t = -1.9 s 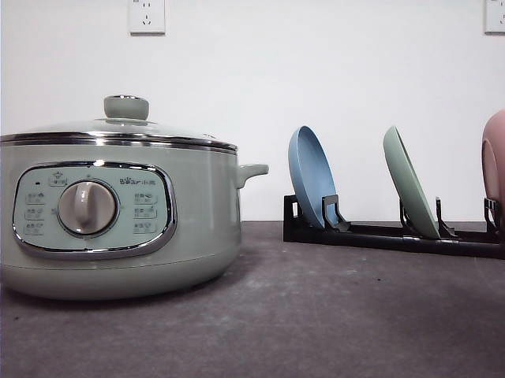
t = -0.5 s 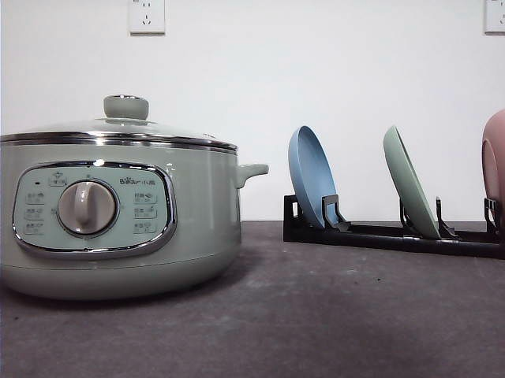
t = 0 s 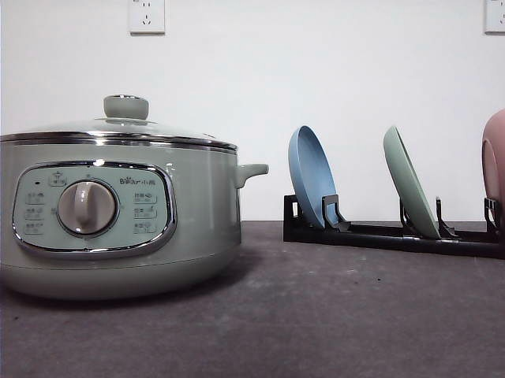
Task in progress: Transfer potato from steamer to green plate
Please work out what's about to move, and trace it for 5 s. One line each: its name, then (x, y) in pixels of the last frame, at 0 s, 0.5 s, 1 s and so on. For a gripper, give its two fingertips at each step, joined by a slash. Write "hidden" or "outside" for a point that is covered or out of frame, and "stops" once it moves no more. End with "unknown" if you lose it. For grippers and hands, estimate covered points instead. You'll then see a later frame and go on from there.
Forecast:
green plate: (410, 183) (410, 183) (410, 183) (410, 183) (410, 183) (410, 183) (410, 183) (410, 183) (410, 182) (399, 128) (419, 73)
right gripper: outside outside outside outside (410, 1)/(456, 30) (386, 66)/(429, 87) (377, 116)/(415, 131) (379, 141)/(406, 146) (380, 143)/(395, 139) (375, 84)/(390, 80) (381, 23)/(389, 21)

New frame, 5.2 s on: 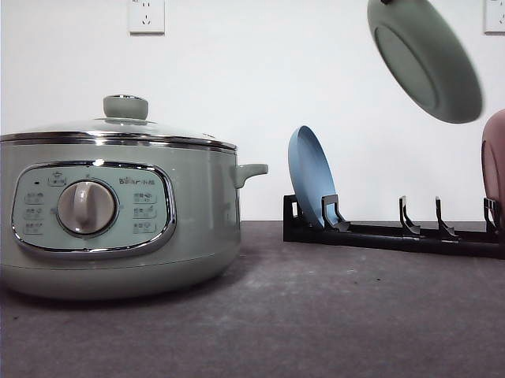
green plate: (425, 55) (418, 99) (409, 231) (397, 267) (388, 304) stops
right gripper: (383, 2)/(388, 2) (380, 72)/(387, 65) (377, 238)/(383, 227) (360, 290)/(365, 276) (342, 330)/(355, 291) (322, 224)/(340, 209) (291, 13)/(333, 34) (276, 0)/(319, 1) stops

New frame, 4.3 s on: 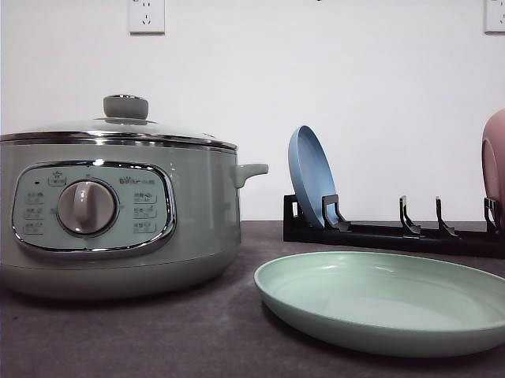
glass steamer lid: (119, 128) (119, 128) (119, 128) (119, 128) (117, 124) (115, 120) (93, 85) (35, 60) (16, 61) stops
left gripper: outside outside outside (104, 117)/(153, 109) (103, 112)/(147, 104) (102, 106)/(140, 99) (74, 64)/(110, 58) (12, 29)/(22, 24) outside outside outside
right gripper: (276, 0)/(319, 1) (276, 0)/(319, 1) (277, 0)/(319, 1) (277, 0)/(320, 1) (277, 0)/(320, 1) (277, 0)/(320, 1) (277, 0)/(320, 1) (277, 0)/(320, 1) (262, 0)/(308, 1) (178, 0)/(231, 11) (112, 89)/(167, 113)

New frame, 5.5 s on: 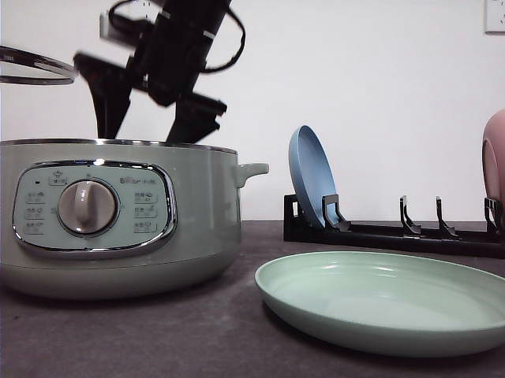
glass steamer lid: (14, 62) (14, 62) (14, 62) (14, 62) (16, 61) (27, 55) (40, 49) (54, 45) (60, 44) (73, 39) (98, 62)
orange-brown potato: hidden hidden hidden hidden (181, 69) (305, 34) (390, 69) (404, 197) (390, 267) (385, 279) (384, 279)
left gripper: outside outside outside outside outside outside (4, 22)/(32, 17) (15, 19)/(53, 14) (24, 17)/(60, 12) (40, 14)/(77, 8) (71, 34)/(113, 31)
right gripper: (103, 154)/(159, 170) (109, 174)/(161, 184) (116, 170)/(165, 176) (123, 134)/(172, 133) (154, 73)/(206, 68) (277, 37)/(331, 26) (358, 72)/(417, 61) (367, 198)/(433, 195) (352, 267)/(417, 266) (335, 246)/(413, 256) (341, 123)/(417, 149)

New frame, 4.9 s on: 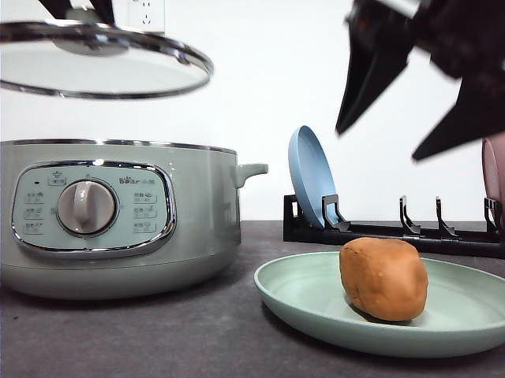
glass steamer lid: (96, 57) (112, 99) (116, 115) (119, 125) (120, 127) stops
left gripper: (67, 28)/(110, 24) (94, 76)/(133, 72) (103, 98)/(141, 94) (108, 111)/(145, 106) (110, 114)/(147, 109) (109, 104)/(149, 98) (105, 78)/(152, 68) (102, 20)/(151, 0) outside outside outside
right gripper: (338, 134)/(414, 159) (361, 54)/(433, 85) (363, 57)/(437, 87) (366, 60)/(440, 89) (368, 63)/(442, 91) (366, 62)/(440, 92) (362, 61)/(436, 93) (363, 67)/(426, 104) (377, 75)/(398, 91) (378, 75)/(389, 85) (376, 72)/(385, 81)

